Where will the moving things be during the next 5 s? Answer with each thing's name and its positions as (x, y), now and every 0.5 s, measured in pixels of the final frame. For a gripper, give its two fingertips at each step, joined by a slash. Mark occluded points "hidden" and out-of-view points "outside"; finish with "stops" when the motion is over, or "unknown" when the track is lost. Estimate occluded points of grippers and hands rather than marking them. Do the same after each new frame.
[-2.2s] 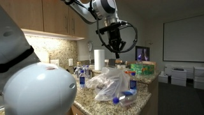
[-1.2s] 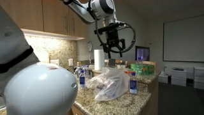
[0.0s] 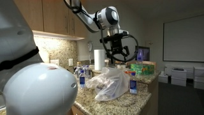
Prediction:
water bottle with blue cap: (133, 84) (133, 84) (133, 84) (133, 83) (132, 83) (132, 83) (132, 83) (132, 82) (133, 80) (135, 63) (123, 60)
gripper: (126, 63)/(113, 64) (135, 69)/(124, 70) (140, 72)/(132, 72) (138, 72)/(135, 72) (138, 74)/(133, 73) (139, 72)/(129, 71) (136, 74)/(128, 72) (134, 74)/(130, 73) (135, 71)/(131, 71) (136, 54)/(132, 54) (125, 49)/(121, 49)

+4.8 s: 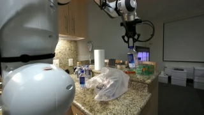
water bottle with blue cap: (133, 57) (109, 63) (92, 69) (91, 77) (98, 78) (102, 80) (101, 82) (100, 84) (100, 84) (101, 79) (103, 81)
gripper: (133, 48)/(129, 48) (110, 53)/(106, 52) (94, 58)/(90, 57) (90, 68)/(87, 68) (96, 68)/(93, 70) (98, 74)/(95, 76) (95, 76)/(93, 79) (92, 79)/(90, 81) (92, 77)/(90, 80) (94, 73)/(93, 76) (96, 75)/(94, 79)

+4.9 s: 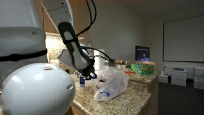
water bottle with blue cap: (103, 80) (104, 82) (104, 84) (104, 86) stops
gripper: (96, 75)/(94, 78) (97, 76)/(95, 80) (98, 77)/(96, 81) (99, 74)/(95, 83) (99, 82)/(93, 91) (93, 93)/(83, 100) (87, 95)/(76, 97) (86, 93)/(76, 95) (91, 89)/(81, 90) (91, 85)/(82, 86) (92, 70)/(83, 72)

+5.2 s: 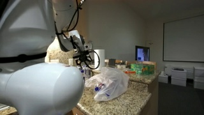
gripper: (91, 65)/(82, 68) (89, 59)/(81, 62) (86, 60)/(78, 62) (86, 60)/(77, 62) (86, 66)/(78, 68) (84, 71)/(76, 72) (87, 72)/(79, 72) (85, 72)/(80, 72) (84, 71)/(82, 71) (86, 71)/(80, 71) (86, 73)/(80, 73)

